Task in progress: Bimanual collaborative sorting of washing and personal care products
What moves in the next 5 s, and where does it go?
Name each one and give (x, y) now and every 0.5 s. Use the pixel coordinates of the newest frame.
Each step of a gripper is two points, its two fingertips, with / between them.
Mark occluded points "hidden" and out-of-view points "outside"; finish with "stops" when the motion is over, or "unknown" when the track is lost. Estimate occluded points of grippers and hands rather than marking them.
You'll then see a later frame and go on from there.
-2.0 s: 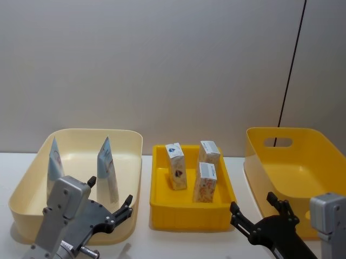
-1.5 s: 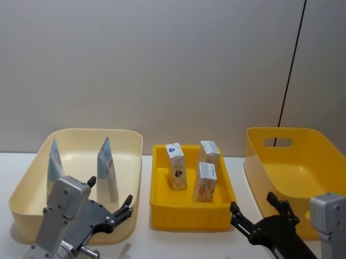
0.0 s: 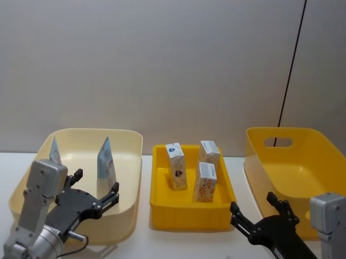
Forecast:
blue and white cosmetic tube: (108, 176) (108, 176) (108, 176) (108, 174) (113, 163) (121, 150) (128, 137) (154, 143) (174, 152) (180, 155) (183, 156)
robot's left gripper: (80, 169)/(115, 182) (80, 164)/(113, 174) (88, 158)/(119, 168) (96, 157)/(119, 164) (103, 158)/(112, 161) (106, 139)/(113, 141) (121, 120)/(128, 123) (154, 125)/(160, 129) (174, 133)/(180, 138) (180, 136)/(186, 140) (182, 136)/(188, 141)
robot's right gripper: (233, 204)/(269, 193) (233, 204)/(269, 193) (233, 204)/(269, 193) (233, 204)/(269, 193) (233, 204)/(269, 193) (233, 204)/(269, 193) (233, 204)/(269, 193) (233, 204)/(269, 193) (233, 204)/(269, 193) (223, 205)/(257, 191) (200, 200)/(231, 182)

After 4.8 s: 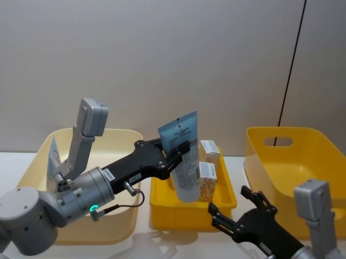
blue and white cosmetic tube: (182, 156) (183, 156) (183, 156) (183, 156) (183, 156) (183, 157) (182, 158) (186, 156) (208, 147) (249, 133) (297, 120)
robot's left gripper: (182, 136)/(187, 141) (182, 137)/(188, 141) (183, 137)/(188, 141) (183, 137)/(188, 141) (183, 137)/(188, 141) (183, 137)/(188, 141) (183, 137)/(189, 141) (179, 132)/(196, 145) (174, 129)/(199, 149) stops
robot's right gripper: (209, 205)/(240, 187) (189, 191)/(220, 173) (170, 183)/(200, 164) (168, 179)/(199, 161) (172, 179)/(202, 162) (167, 183)/(197, 164) (169, 180)/(190, 167) (172, 179)/(190, 168) (197, 167)/(213, 159) (240, 144)/(257, 138) (288, 132)/(308, 127)

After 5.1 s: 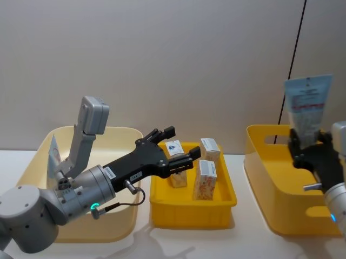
blue and white cosmetic tube: (307, 118) (330, 135) (330, 150) (329, 181) (330, 183) (331, 186) stops
robot's left gripper: (174, 129)/(199, 149) (174, 129)/(199, 149) (174, 129)/(199, 149) (174, 129)/(199, 149) (174, 129)/(199, 149) (174, 129)/(199, 149) (173, 131)/(198, 151) (154, 146)/(182, 166) (132, 160)/(162, 179) (108, 172)/(141, 190) (94, 177)/(129, 195)
robot's right gripper: (296, 133)/(316, 128) (318, 148)/(338, 145) (314, 158)/(339, 155) (306, 162)/(345, 157) (306, 161)/(345, 156) (307, 139)/outside (308, 117)/outside (275, 150)/(314, 144) (237, 197)/(274, 187) (233, 204)/(269, 193) (233, 204)/(269, 193)

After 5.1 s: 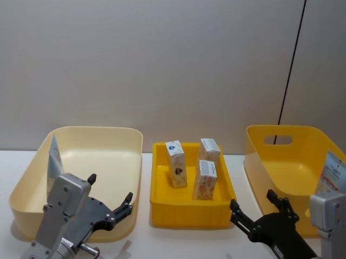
robot's right gripper: (233, 204)/(269, 193) (233, 204)/(269, 193) (233, 204)/(269, 193) (233, 204)/(269, 193) (233, 204)/(269, 193) (231, 200)/(267, 190) (222, 187)/(256, 178) (203, 175)/(237, 167) (193, 174)/(225, 167) (188, 175)/(220, 170) (185, 175)/(216, 170)

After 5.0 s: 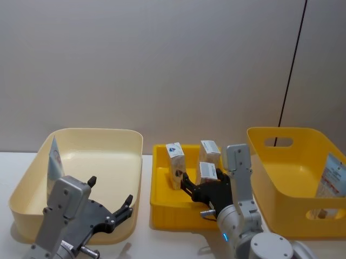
orange patterned carton with white top: (205, 182) (201, 182) (201, 174) (225, 142) (250, 110) (282, 102) (303, 127) (310, 147) (305, 168) (292, 192) (292, 193)
robot's right gripper: (185, 175)/(216, 170) (190, 174)/(209, 171) (194, 167)/(209, 165) (203, 140)/(219, 137) (231, 100)/(248, 97) (278, 94)/(297, 92) (297, 119)/(317, 118) (306, 141)/(326, 140) (298, 158)/(318, 157) (286, 164)/(322, 163) (280, 156)/(321, 153)

